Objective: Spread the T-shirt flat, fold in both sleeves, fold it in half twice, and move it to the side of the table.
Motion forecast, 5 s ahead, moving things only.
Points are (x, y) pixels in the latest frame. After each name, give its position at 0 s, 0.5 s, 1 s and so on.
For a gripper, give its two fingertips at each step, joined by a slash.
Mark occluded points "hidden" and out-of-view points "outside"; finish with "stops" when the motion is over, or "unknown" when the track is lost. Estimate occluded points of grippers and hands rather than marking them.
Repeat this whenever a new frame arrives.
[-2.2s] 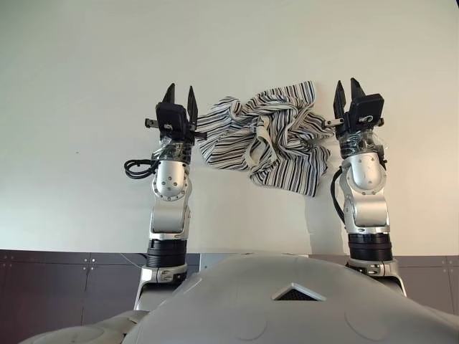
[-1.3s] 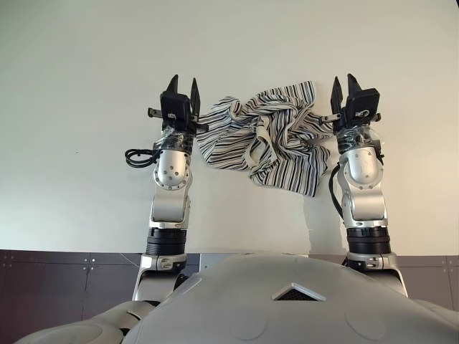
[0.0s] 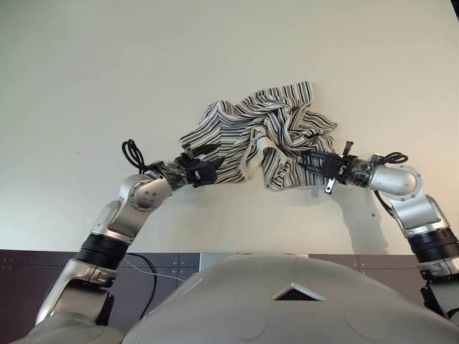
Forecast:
striped T-shirt: (264, 138) (260, 133) (260, 133) (260, 132) (270, 111) (276, 58) (255, 18) (240, 48) (238, 108) (233, 133) (233, 132)
left gripper: (221, 144)/(225, 158) (203, 156)/(207, 170) (202, 166)/(203, 180) (196, 160)/(195, 169) (168, 98)/(169, 105) outside outside outside (212, 194)/(211, 199) (197, 209)/(196, 214) (195, 200)/(193, 208)
right gripper: (299, 165)/(303, 152) (310, 175)/(313, 164) (306, 188)/(307, 177) (304, 183)/(303, 175) (349, 110)/(346, 102) outside outside outside (327, 142)/(327, 138) (317, 140)/(317, 136) (316, 154)/(316, 151)

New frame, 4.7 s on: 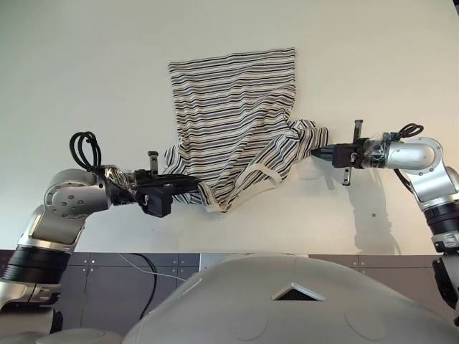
striped T-shirt: (234, 130) (232, 134) (234, 135) (246, 141) (255, 145) (256, 146) (258, 149) (259, 151) (261, 146) (262, 125) (263, 125)
left gripper: (202, 180)/(200, 186) (191, 214)/(189, 223) (203, 154)/(204, 166) (224, 121)/(225, 133) (233, 134)/(234, 144) (235, 136)/(236, 146) (233, 134)/(234, 144) (229, 133)/(230, 143) (231, 128)/(233, 138) (231, 112)/(232, 122) (223, 149)/(225, 159)
right gripper: (311, 153)/(311, 150) (318, 155)/(318, 151) (314, 159)/(314, 155) (322, 169)/(321, 165) (319, 171)/(318, 164) (315, 171)/(314, 165) (330, 199)/(330, 195) (339, 195)/(338, 189) (314, 131)/(313, 124) (310, 104)/(311, 97) (313, 139)/(314, 131)

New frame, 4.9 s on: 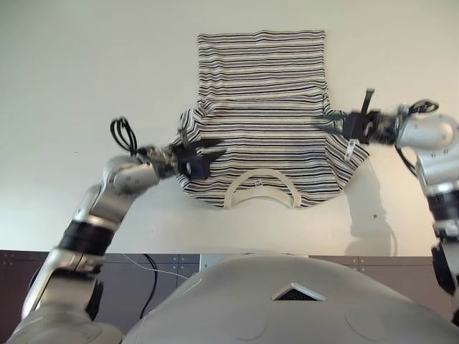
striped T-shirt: (263, 122) (260, 136) (260, 136) (260, 136) (261, 136) (263, 136) stops
left gripper: (224, 140)/(227, 150) (217, 185)/(219, 194) (190, 178)/(192, 185) (163, 172)/(166, 176) (170, 163)/(172, 166) (190, 158)/(192, 162) (221, 160)/(223, 166) (225, 165)/(228, 175) (210, 179)/(213, 189) (212, 187)/(215, 196) (213, 180)/(216, 189)
right gripper: (313, 126)/(314, 117) (313, 191)/(314, 186) (362, 148)/(366, 143) (411, 105)/(417, 100) (397, 106)/(404, 102) (383, 109)/(389, 107) (369, 114)/(375, 112) (362, 117)/(368, 114) (362, 120)/(368, 117) (374, 126)/(380, 123) (361, 160)/(362, 156)

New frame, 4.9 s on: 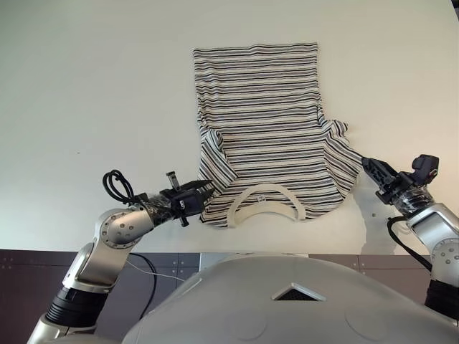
left gripper: (213, 180)/(216, 189) (213, 180)/(215, 189) (212, 178)/(215, 188) (213, 177)/(216, 186) (214, 162)/(217, 171) (207, 177)/(209, 188) (199, 201)/(199, 214) (209, 197)/(207, 202) stops
right gripper: (361, 161)/(363, 157) (357, 158)/(359, 154) (354, 152)/(355, 148) (320, 160)/(322, 156) (322, 157)/(326, 151) (331, 154)/(336, 149) (339, 153)/(344, 148) (350, 152)/(355, 146) (345, 187)/(347, 175) (340, 200)/(339, 188) (333, 197)/(331, 190)

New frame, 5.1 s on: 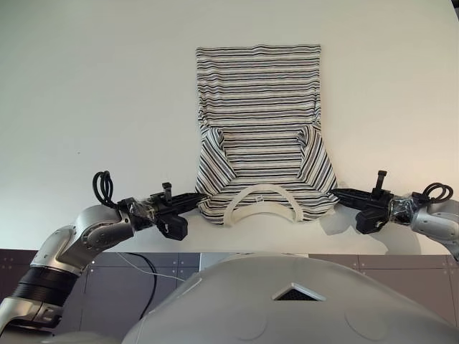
striped T-shirt: (263, 136) (272, 163) (276, 148) (276, 124) (277, 120) (279, 122) (281, 124) (270, 138) (257, 134) stops
left gripper: (207, 195)/(205, 200) (193, 206)/(191, 214) (193, 145)/(193, 154) (206, 96)/(207, 102) (222, 104)/(223, 111) (238, 123)/(239, 133) (254, 143)/(255, 155) (229, 126)/(227, 137) (216, 132)/(214, 146) (216, 177)/(215, 194) (226, 179)/(223, 194)
right gripper: (332, 196)/(329, 191) (365, 213)/(360, 203) (372, 159)/(372, 148) (355, 104)/(359, 93) (344, 99)/(346, 84) (339, 107)/(338, 85) (334, 115)/(331, 86) (319, 168)/(310, 139) (316, 174)/(315, 142) (346, 161)/(358, 127) (338, 156)/(350, 122)

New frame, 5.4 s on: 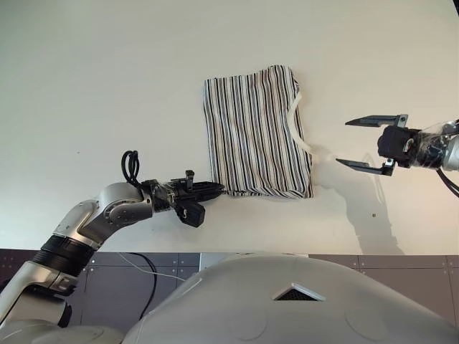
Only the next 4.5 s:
striped T-shirt: (257, 135) (257, 134) (257, 134) (259, 135) (267, 143) (271, 144) (270, 138) (270, 137) stops
left gripper: (224, 186)/(223, 191) (224, 187)/(223, 192) (224, 187)/(222, 192) (222, 185)/(221, 190) (220, 175)/(220, 181) (224, 135)/(224, 141) (223, 89)/(228, 100) (244, 78)/(249, 94) (239, 93)/(243, 107) (217, 85)/(224, 97)
right gripper: (335, 159)/(345, 124) (321, 172)/(324, 146) (307, 185)/(303, 168) (308, 186)/(302, 177) (329, 174)/(327, 165) (326, 137)/(328, 128) (309, 113)/(314, 100) (287, 95)/(294, 77) (272, 125)/(277, 109) (266, 133)/(270, 118)

